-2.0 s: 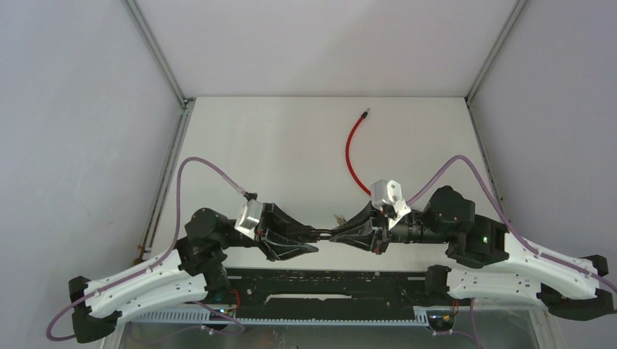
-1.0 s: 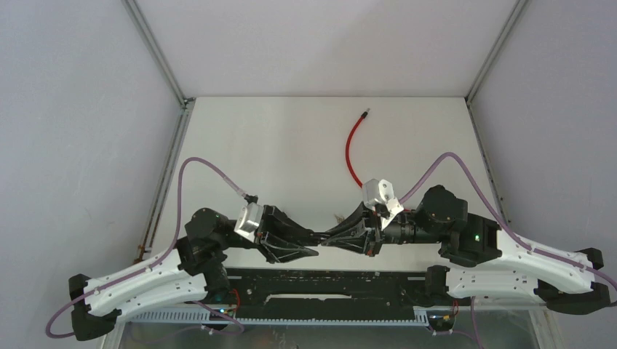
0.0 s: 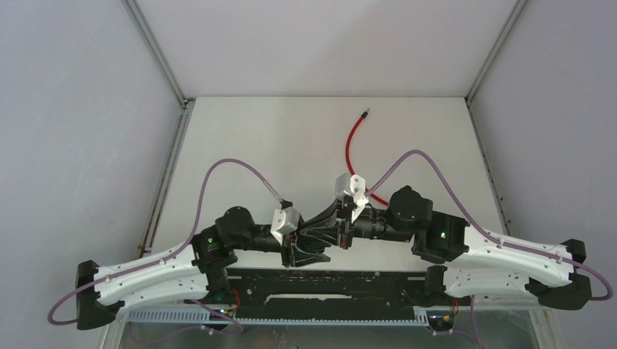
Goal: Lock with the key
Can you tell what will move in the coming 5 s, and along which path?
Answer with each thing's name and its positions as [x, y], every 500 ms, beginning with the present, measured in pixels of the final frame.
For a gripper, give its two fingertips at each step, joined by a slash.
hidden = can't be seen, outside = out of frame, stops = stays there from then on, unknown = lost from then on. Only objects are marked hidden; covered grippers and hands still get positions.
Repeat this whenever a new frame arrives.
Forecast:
black padlock: [310, 237] [310, 234] [310, 232] [310, 230] [309, 229] [308, 228] [308, 227] [311, 227] [314, 228] [317, 228] [320, 230]
robot's left gripper: [331, 245]/[330, 256] [325, 239]/[326, 249] [321, 237]/[321, 247] [309, 215]/[310, 239] [308, 206]/[309, 239] [313, 209]/[314, 235] [317, 213]/[317, 234] [319, 220]/[318, 232] [321, 224]/[320, 236] stops
robot's right gripper: [301, 228]/[301, 227] [317, 226]/[317, 225] [316, 227]/[317, 226] [319, 225]/[320, 224] [321, 222]/[321, 221] [322, 221]/[322, 219] [317, 221]/[317, 220] [317, 219]/[317, 217] [318, 223]/[319, 219] [335, 233]/[336, 216] [343, 226]/[343, 218]

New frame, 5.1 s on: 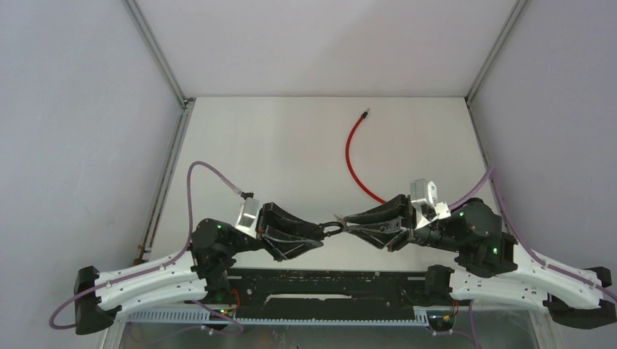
black padlock: [321, 230] [321, 231] [321, 232] [321, 235] [323, 236] [324, 239] [322, 240] [326, 244] stops
robot's left gripper: [323, 229]/[322, 241] [323, 231]/[322, 243] [323, 231]/[322, 243] [325, 235]/[323, 247] [330, 242]/[329, 252] [329, 241]/[328, 252] [325, 241]/[325, 252] [327, 245]/[327, 256] stops
robot's right gripper: [341, 226]/[341, 220] [336, 230]/[336, 227] [335, 229]/[336, 228] [328, 231]/[328, 230] [324, 229]/[324, 228] [337, 235]/[337, 233] [345, 255]/[345, 243] [345, 250]/[344, 236] [339, 250]/[339, 238] [336, 247]/[336, 245] [331, 248]/[331, 247]

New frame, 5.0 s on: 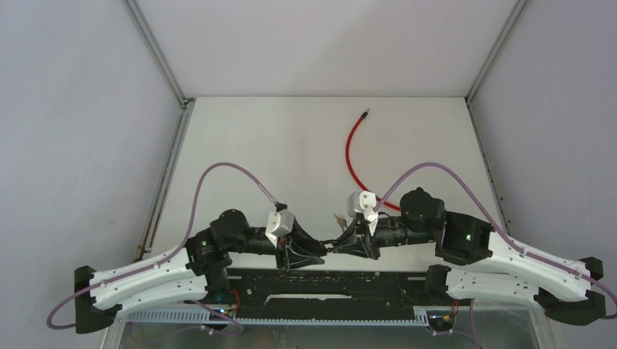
black padlock: [323, 247] [315, 256] [317, 246] [322, 239] [324, 235] [323, 233] [321, 233] [324, 237] [326, 240] [324, 242] [320, 241]
robot's left gripper: [326, 249]/[325, 259] [318, 260]/[318, 269] [323, 241]/[323, 254] [317, 211]/[318, 247] [324, 218]/[324, 246] [327, 229]/[327, 240] [328, 230]/[327, 241] [323, 224]/[322, 237] [328, 237]/[328, 248] [323, 237]/[323, 249] [321, 236]/[321, 248]
robot's right gripper: [330, 249]/[330, 248] [321, 259]/[321, 257] [328, 246]/[328, 245] [340, 241]/[340, 240] [340, 236]/[340, 234] [335, 236]/[335, 234] [326, 236]/[326, 234] [312, 230]/[312, 228] [328, 251]/[327, 236] [337, 244]/[337, 234] [337, 241]/[338, 230]

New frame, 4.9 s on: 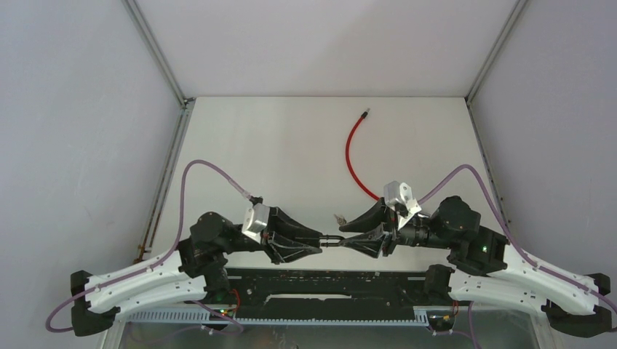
robot's right gripper: [337, 241]/[337, 230] [338, 240]/[338, 234] [335, 243]/[335, 235] [335, 238]/[335, 238] [333, 238]/[333, 238] [321, 241]/[321, 241] [334, 238]/[334, 237] [324, 235]/[324, 235] [328, 237]/[328, 237] [337, 240]/[337, 237] [333, 244]/[334, 233]

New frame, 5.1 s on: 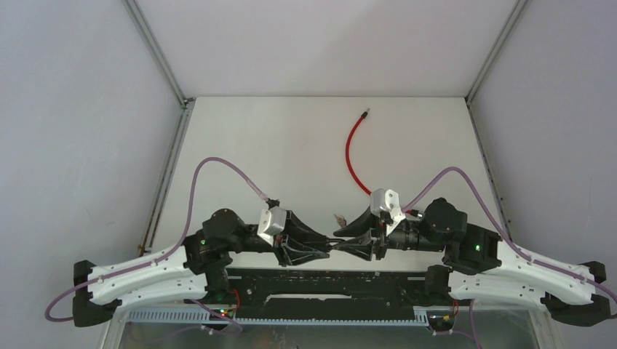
black padlock: [328, 243] [330, 240] [343, 231] [342, 237] [341, 242] [340, 240] [342, 237] [340, 233] [337, 228] [334, 223] [337, 221]
black-headed key: hidden hidden [320, 229] [318, 237] [317, 243] [316, 241] [318, 237] [316, 230] [312, 224] [308, 218] [314, 220]
robot's left gripper: [330, 243]/[330, 254] [330, 232]/[330, 258] [313, 222]/[315, 253] [318, 224]/[320, 247] [318, 227]/[319, 245] [321, 230]/[322, 244] [325, 235]/[325, 244] [323, 238]/[324, 239] [316, 241]/[316, 241] [301, 218]/[301, 218] [310, 223]/[310, 223]
robot's right gripper: [331, 244]/[332, 235] [335, 239]/[335, 238] [351, 232]/[351, 231] [349, 242]/[349, 241] [347, 240]/[347, 240] [346, 239]/[346, 238] [348, 235]/[348, 234] [349, 236]/[349, 235] [354, 237]/[354, 236] [344, 222]/[344, 222] [348, 218]/[348, 217]

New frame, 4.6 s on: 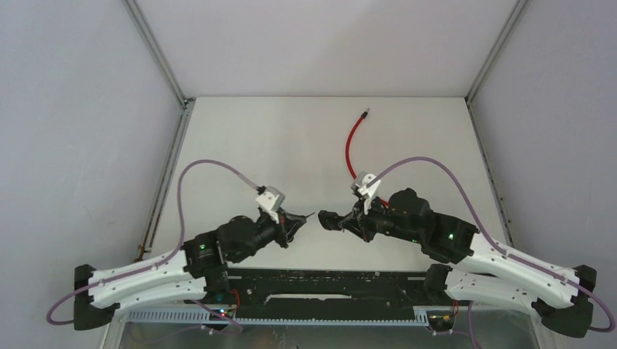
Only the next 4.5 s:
black padlock: [334, 222] [338, 221] [342, 219] [324, 209] [283, 194] [260, 185] stops
black-headed key: [307, 216] [317, 222] [326, 227] stops
robot's left gripper: [305, 218]/[305, 218] [321, 226]/[321, 226] [307, 213]/[327, 219] [263, 207]/[289, 208] [249, 213]/[275, 212] [247, 213]/[273, 212] [249, 215]/[274, 213] stops
robot's right gripper: [340, 221]/[340, 221] [351, 218]/[351, 218] [355, 219]/[355, 219] [336, 217]/[336, 217] [300, 198]/[305, 196] [307, 196]/[315, 193] [360, 187]/[374, 184] [374, 199]/[389, 197] [372, 205]/[384, 202] [364, 209]/[365, 209]

